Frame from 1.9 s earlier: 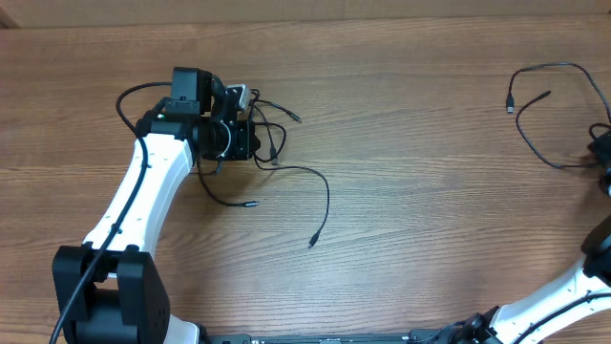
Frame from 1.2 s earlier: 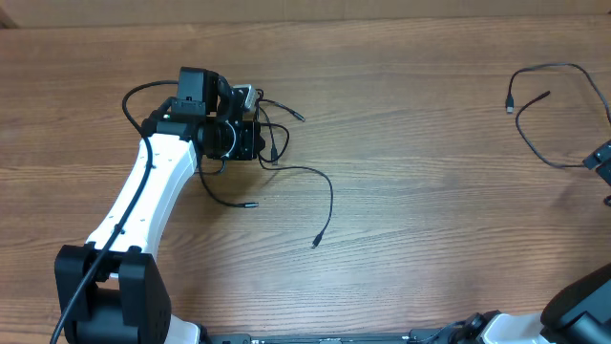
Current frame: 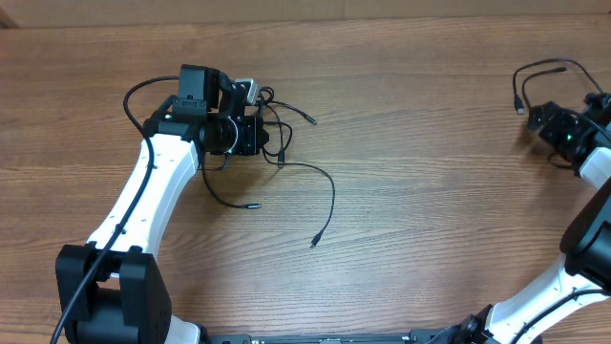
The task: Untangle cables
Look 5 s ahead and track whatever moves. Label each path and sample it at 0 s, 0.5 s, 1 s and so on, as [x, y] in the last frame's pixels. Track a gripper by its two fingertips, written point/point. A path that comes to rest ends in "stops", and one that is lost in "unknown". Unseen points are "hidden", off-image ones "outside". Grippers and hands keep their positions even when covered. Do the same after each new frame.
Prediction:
black cable with silver plug: [251, 143] [251, 143] [251, 144] [258, 146] [296, 154] [333, 169] [351, 178] [378, 181] [384, 172] [395, 164] [375, 164]
thin black cable with black plug: [294, 163] [294, 163] [294, 164] [299, 166] [327, 172] [359, 180] [374, 187] [401, 189] [405, 181] [420, 161] [400, 157]
robot's left gripper: [267, 137]/[268, 137] [268, 137]/[268, 137] [267, 140]/[268, 140] [268, 141]/[269, 141] [305, 148]/[305, 148] [349, 185]/[349, 186] [355, 181]/[355, 182] [381, 183]/[381, 184] [383, 170]/[382, 188] [381, 138]/[366, 189] [342, 94]/[365, 127]
robot's right gripper: [537, 106]/[570, 129] [557, 87]/[588, 111] [548, 102]/[575, 129] [539, 129]/[563, 162] [506, 90]/[530, 113] [403, 133]/[434, 139] [405, 126]/[435, 147] [407, 128]/[416, 156] [412, 135]/[412, 135] [441, 122]/[441, 122] [402, 136]/[402, 136]

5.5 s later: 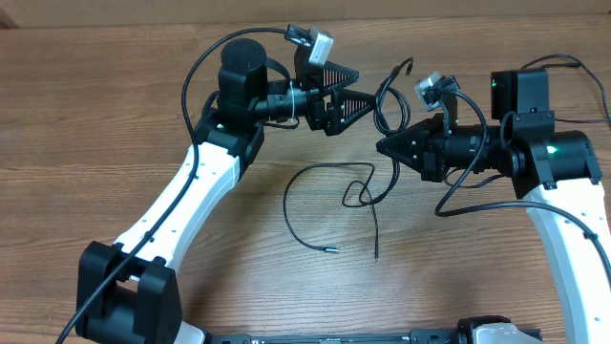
black cable with silver plug: [355, 164] [352, 166] [354, 163] [349, 162] [340, 162] [339, 160] [336, 156] [333, 152] [331, 149] [336, 150] [349, 147]
thin black cable with black plug: [382, 153] [383, 158] [385, 156] [379, 157] [367, 159] [366, 157] [363, 150] [361, 147] [360, 146] [369, 147] [374, 146]
robot's left gripper: [358, 77]/[377, 101] [354, 94]/[360, 106] [349, 102]/[370, 89] [363, 106]/[376, 88] [365, 101]/[371, 92] [360, 97]/[362, 93] [349, 92]/[349, 92] [339, 86]/[340, 86] [338, 83]/[338, 83] [346, 87]/[346, 87] [347, 91]/[347, 91]
robot's right gripper: [379, 146]/[379, 146] [386, 133]/[386, 133] [388, 128]/[388, 127] [377, 130]/[377, 130] [365, 134]/[365, 133] [366, 127]/[366, 127] [364, 126]/[364, 126] [342, 128]/[373, 110] [333, 106]/[355, 128] [345, 95]/[365, 121] [357, 101]/[361, 106]

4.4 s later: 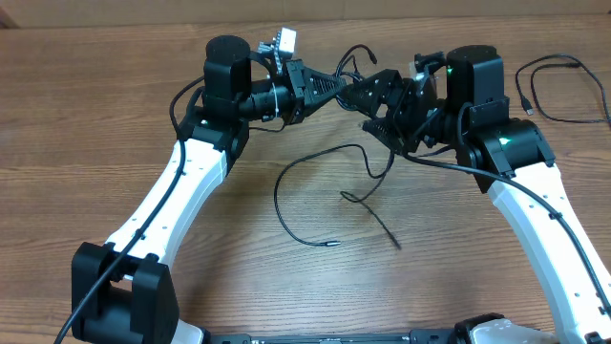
black cable with silver plug: [334, 150] [347, 148] [355, 146] [357, 145] [360, 143] [354, 143] [353, 142] [350, 144] [351, 146] stops
thin black cable with black plug: [368, 147] [373, 147] [376, 146] [377, 145] [381, 142] [376, 143] [375, 140] [372, 141] [370, 143] [369, 145] [367, 147]
robot's left gripper: [345, 86]/[345, 86] [347, 91]/[347, 91] [348, 89]/[348, 89] [328, 97]/[341, 76] [332, 98]/[341, 87] [336, 92]/[338, 89] [337, 91]/[337, 90] [336, 93]/[336, 92] [331, 97]/[331, 96] [300, 102]/[300, 84] [325, 102]/[332, 83]
robot's right gripper: [344, 95]/[364, 122] [356, 100]/[362, 107] [360, 101]/[361, 102] [364, 99]/[364, 99] [364, 97]/[364, 97] [358, 100]/[358, 100] [360, 99]/[360, 99] [367, 95]/[367, 95] [382, 95]/[382, 95] [413, 89]/[413, 89] [365, 98]/[365, 98]

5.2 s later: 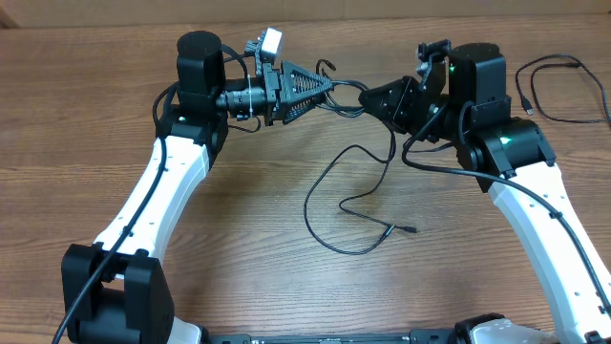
black cable with silver plug: [348, 156] [350, 153] [351, 154] [350, 154] [350, 151] [351, 151] [356, 149] [361, 147] [367, 144] [361, 147] [357, 153]
thin black cable with black plug: [365, 148] [366, 147] [368, 147] [367, 147] [368, 142] [368, 142] [370, 141] [373, 140] [375, 139] [368, 142] [365, 146]
robot's left gripper: [325, 97]/[330, 85] [327, 96]/[328, 92] [336, 96]/[337, 95] [338, 96]/[338, 96] [341, 100]/[341, 100] [334, 101]/[334, 101] [321, 99]/[321, 98] [285, 99]/[284, 92] [324, 114]/[329, 93] [325, 122]/[333, 101] [318, 118]/[326, 94]
robot's right gripper: [363, 98]/[363, 98] [366, 93]/[366, 93] [366, 95]/[366, 95] [371, 98]/[371, 98] [380, 92]/[380, 92] [388, 81]/[388, 81] [390, 77]/[390, 77] [418, 70]/[418, 70] [399, 78]/[399, 78] [383, 74]/[383, 74] [374, 82]/[374, 82]

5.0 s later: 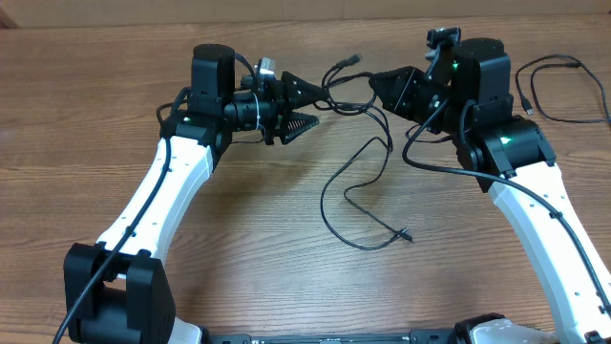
black cable with silver plug: [357, 153] [356, 152] [355, 151] [354, 151] [351, 150] [349, 148] [353, 151] [351, 149] [334, 153] [321, 165] [327, 170]
thin black cable with black plug: [365, 146] [363, 146] [361, 145] [358, 145] [356, 145] [356, 142] [359, 146] [357, 144] [334, 146] [313, 157] [318, 161]
robot's left gripper: [318, 118]/[326, 94] [319, 114]/[324, 98] [321, 107]/[322, 105] [322, 107]/[322, 106] [316, 103]/[316, 103] [305, 95]/[306, 95] [325, 102]/[326, 102] [327, 100]/[327, 100] [267, 88]/[267, 88] [236, 104]/[236, 102] [244, 112]/[245, 104]
robot's right gripper: [374, 82]/[374, 82] [369, 87]/[369, 87] [370, 92]/[370, 92] [375, 102]/[378, 101] [351, 107]/[390, 104] [342, 101]/[367, 129] [345, 95]/[370, 123] [356, 111]/[356, 111] [344, 117]/[344, 117] [336, 118]/[336, 118] [337, 114]/[337, 114]

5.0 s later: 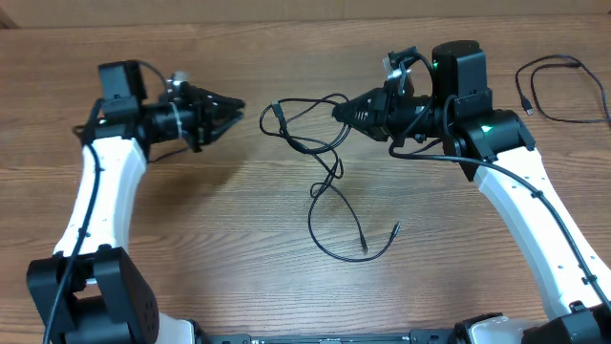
black cable with silver plug: [327, 170] [336, 172] [343, 175] [349, 183] [349, 182] [349, 174] [349, 167] stops
thin black cable with black plug: [318, 161] [329, 162] [339, 164] [351, 167] [349, 167] [349, 164] [349, 160] stops
robot's left gripper: [244, 112]/[245, 104] [303, 132]/[306, 124] [334, 130]/[339, 122] [352, 141]/[359, 131] [324, 131]/[326, 123] [319, 128]/[321, 123] [331, 134]/[335, 121] [337, 156]/[350, 108] [341, 133]/[352, 104] [341, 98]/[364, 112] [351, 99]/[367, 108]
robot's right gripper: [337, 114]/[337, 114] [338, 112]/[338, 112] [337, 114]/[337, 114] [338, 114]/[338, 114] [354, 110]/[354, 110] [352, 88]/[352, 88] [365, 77]/[365, 77] [362, 77]/[362, 77] [362, 78]/[362, 78] stops

